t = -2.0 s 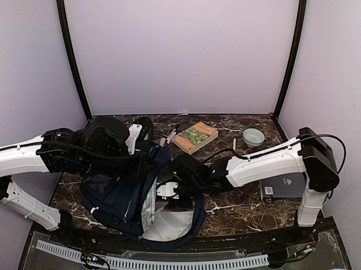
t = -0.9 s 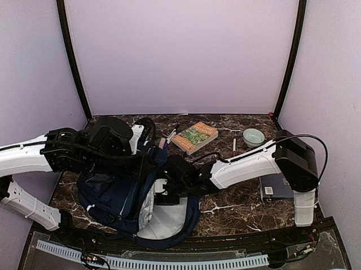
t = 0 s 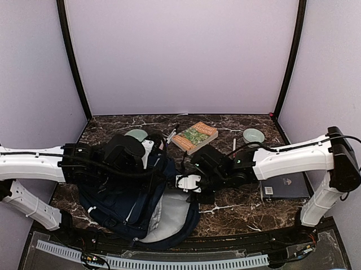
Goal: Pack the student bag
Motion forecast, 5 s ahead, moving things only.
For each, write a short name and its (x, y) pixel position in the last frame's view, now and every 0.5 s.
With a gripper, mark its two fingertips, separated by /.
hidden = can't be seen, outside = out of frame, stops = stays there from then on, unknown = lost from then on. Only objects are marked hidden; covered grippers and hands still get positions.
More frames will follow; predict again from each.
dark blue Wuthering Heights book: (284, 183) (284, 183) (284, 183) (284, 183) (272, 185) (250, 188) (236, 189) (235, 189) (235, 189) (234, 189) (230, 187)
white marker with blue cap: hidden (247, 160) (247, 160) (247, 160) (243, 159) (236, 158) (232, 157) stops
robot's left gripper: (163, 177)/(164, 178) (175, 202)/(184, 206) (199, 188)/(211, 197) (203, 186)/(214, 193) (200, 188)/(210, 195) (198, 186)/(208, 192) (199, 185)/(211, 189) (203, 187)/(215, 188) (208, 190)/(219, 188) (215, 188)/(224, 186) (211, 186)/(219, 185)
robot's right gripper: (188, 201)/(188, 190) (228, 176)/(231, 167) (283, 166)/(293, 161) (296, 178)/(306, 178) (287, 174)/(293, 173) (247, 170)/(251, 166) (218, 168)/(223, 163) (256, 172)/(262, 166) (254, 184)/(259, 179) (251, 187)/(255, 183) (241, 184)/(246, 181)

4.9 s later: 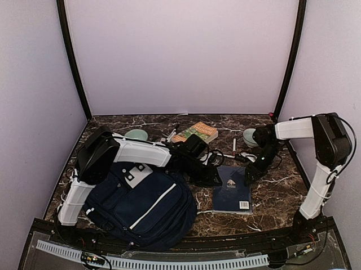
dark blue Wuthering Heights book: (232, 188) (221, 182) (212, 175) (211, 174) (211, 174) (211, 174) (209, 172) (205, 168) (203, 165) (204, 163) (206, 165)
robot's left gripper: (214, 187)/(222, 185) (202, 180)/(211, 179) (192, 176)/(202, 174) (190, 179)/(202, 174) (187, 183)/(199, 177) (193, 183)/(204, 176) (192, 178)/(202, 175) (187, 167)/(198, 164) (186, 164)/(195, 161) (188, 160)/(197, 157) (196, 146)/(205, 143)
robot's right gripper: (245, 185)/(250, 183) (230, 177)/(235, 175) (219, 166)/(224, 165) (217, 166)/(223, 164) (220, 166)/(222, 166) (220, 167)/(222, 167) (217, 164)/(220, 164) (214, 162)/(218, 162) (212, 159)/(215, 160) (212, 158)/(216, 159) (201, 142)/(204, 143)

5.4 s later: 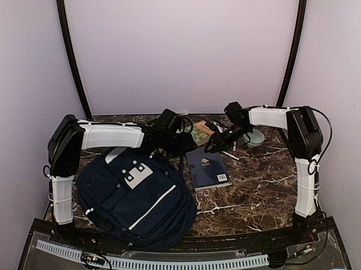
dark blue Wuthering Heights book: (208, 167) (208, 167) (208, 167) (206, 167) (204, 166) (204, 160) (206, 154) (215, 157) (227, 163) stops
robot's left gripper: (185, 153)/(197, 148) (186, 167)/(197, 161) (190, 170)/(200, 162) (190, 170)/(198, 163) (190, 169)/(197, 163) (188, 166)/(196, 160) (192, 163)/(198, 157) (203, 177)/(209, 172) (200, 177)/(208, 171) (202, 171)/(210, 163) (204, 174)/(213, 165)
robot's right gripper: (205, 151)/(211, 152) (217, 163)/(224, 162) (216, 164)/(223, 165) (217, 164)/(223, 166) (219, 160)/(222, 164) (214, 151)/(219, 157) (208, 142)/(210, 147) (200, 141)/(198, 147) (198, 145)/(200, 149) (219, 146)/(226, 146) (233, 158)/(242, 155)

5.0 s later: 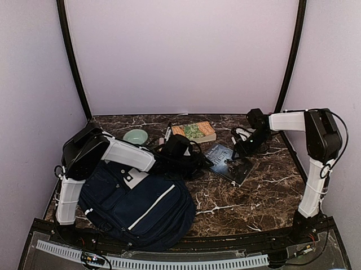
dark blue Wuthering Heights book: (229, 164) (225, 165) (219, 165) (215, 160) (220, 145) (221, 138) (225, 132) (230, 128) (238, 132) (244, 128) (243, 131)
robot's left gripper: (204, 174)/(213, 165) (205, 176)/(215, 166) (210, 172)/(216, 163) (208, 167)/(210, 164) (212, 150)/(214, 148) (209, 142)/(211, 140) (211, 140)/(212, 139) (195, 153)/(202, 150) (190, 186)/(200, 191) (176, 206)/(186, 212) (175, 208)/(184, 214)
robot's right gripper: (233, 158)/(242, 155) (231, 164)/(236, 163) (227, 165)/(231, 165) (224, 165)/(229, 164) (236, 142)/(238, 140) (237, 140)/(235, 140) (233, 143)/(232, 144) (244, 133)/(243, 134) (249, 138)/(250, 139) (252, 137)/(254, 137) (253, 138)/(254, 138)

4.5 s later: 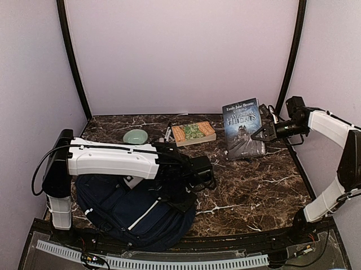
dark blue Wuthering Heights book: (244, 129) (243, 132) (234, 144) (226, 156) (210, 181) (191, 208) (169, 206) (158, 197) (156, 194) stops
robot's left gripper: (175, 206)/(185, 212) (175, 209)/(184, 214) (178, 211)/(179, 211) (172, 183)/(173, 184) (160, 164)/(161, 164) (160, 168)/(161, 168) (163, 173)/(164, 173) stops
robot's right gripper: (252, 137)/(254, 137) (253, 138)/(255, 138) (252, 140)/(254, 140) (240, 155)/(241, 154) (228, 187)/(228, 186) (203, 207)/(203, 207) (175, 199)/(176, 200) (162, 190)/(166, 193) (172, 189)/(179, 187) (190, 202)/(192, 189) (185, 207)/(183, 190)

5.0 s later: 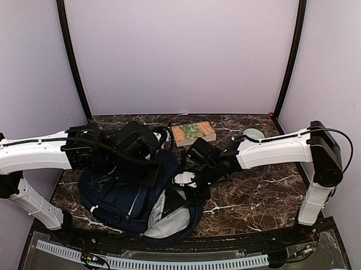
navy backpack: (140, 197) (140, 197) (144, 198) (148, 199) (152, 200) (151, 198) stops
dark blue Wuthering Heights book: (156, 195) (148, 188) hidden hidden hidden hidden hidden hidden hidden hidden hidden
robot's left gripper: (163, 173)/(164, 173) (164, 174)/(165, 175) (171, 182)/(171, 183) (172, 181)/(173, 182) (181, 181)/(182, 182) (188, 186)/(192, 188) (185, 145)/(199, 150) (173, 134)/(188, 133) (166, 132)/(177, 128) (172, 126)/(182, 123) (176, 127)/(184, 125)
robot's right gripper: (185, 207)/(184, 190) (179, 199)/(178, 186) (168, 192)/(169, 181) (174, 199)/(175, 184) (205, 203)/(204, 187) (220, 200)/(219, 189) (214, 147)/(218, 139) (209, 134)/(218, 131) (212, 135)/(220, 135) stops

